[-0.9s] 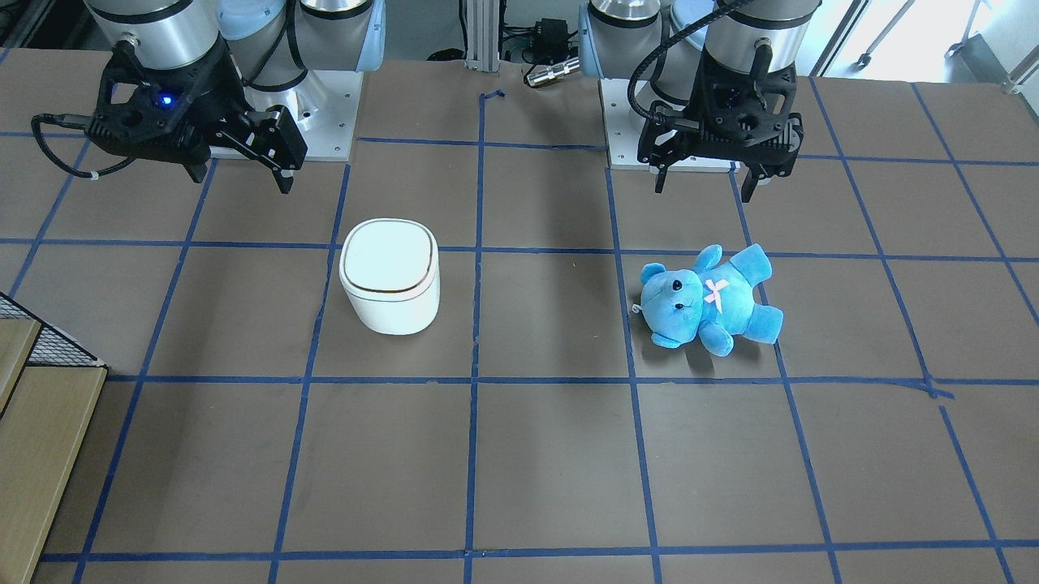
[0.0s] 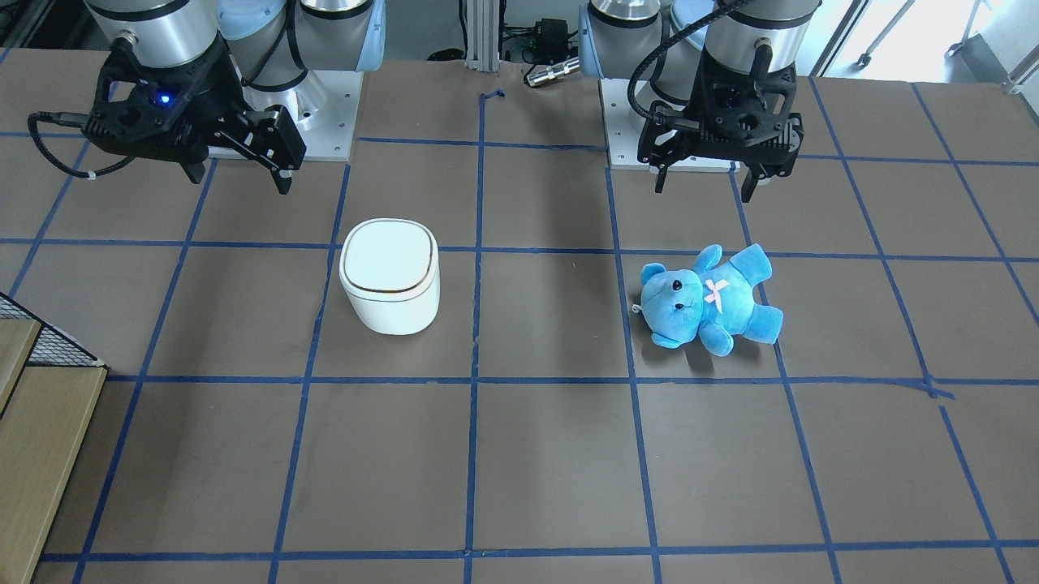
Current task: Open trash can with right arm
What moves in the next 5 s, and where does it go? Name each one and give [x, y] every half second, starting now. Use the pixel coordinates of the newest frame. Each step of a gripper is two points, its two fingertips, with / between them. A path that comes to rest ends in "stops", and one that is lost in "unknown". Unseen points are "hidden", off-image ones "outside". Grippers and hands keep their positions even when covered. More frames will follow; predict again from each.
robot's right gripper: [282, 188]/[203, 176] [281, 188]/[200, 176] [281, 188]/[201, 177] [284, 185]/[204, 174] [283, 185]/[204, 174] [284, 185]/[205, 173] [288, 185]/[209, 174] [288, 189]/[221, 180] [268, 194]/[267, 194] [301, 212]/[300, 212] [338, 240]/[338, 240]

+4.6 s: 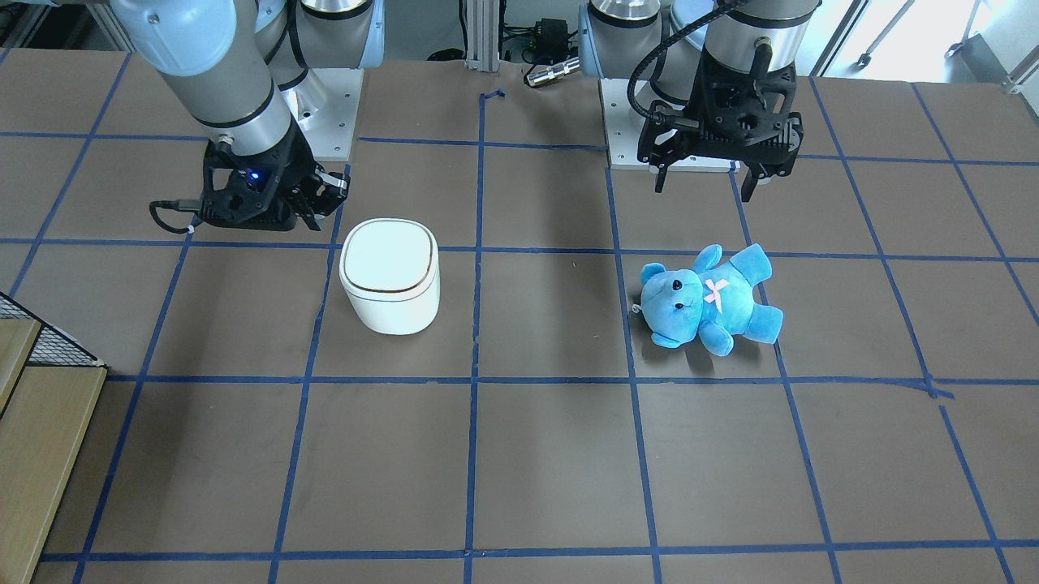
robot's right gripper: [315, 223]/[315, 222] [341, 244]/[341, 244] [348, 257]/[348, 257] [350, 260]/[350, 260] [351, 263]/[351, 263] [349, 262]/[348, 262] [342, 257]/[319, 255] [329, 236]/[255, 227] [316, 206]/[239, 195] [289, 198]/[211, 185] [288, 185]/[210, 172]

